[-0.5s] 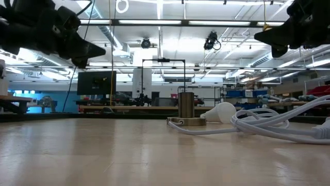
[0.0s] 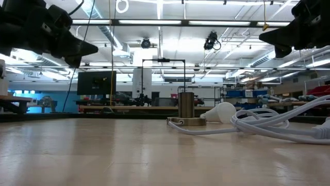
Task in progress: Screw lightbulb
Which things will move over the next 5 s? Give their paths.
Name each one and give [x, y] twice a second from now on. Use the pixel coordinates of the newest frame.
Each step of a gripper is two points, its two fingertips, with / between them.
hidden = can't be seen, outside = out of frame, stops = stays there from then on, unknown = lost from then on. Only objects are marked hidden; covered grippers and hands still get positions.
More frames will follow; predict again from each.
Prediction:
robot's left gripper: [97, 50]/[97, 50] [89, 45]/[89, 45] [85, 49]/[85, 49] [87, 46]/[87, 46] [88, 50]/[88, 50] stops
robot's right gripper: [259, 37]/[259, 37] [257, 45]/[257, 45] [259, 44]/[259, 44] [260, 46]/[260, 47] [260, 46]/[259, 47] [259, 50]/[258, 51] stops

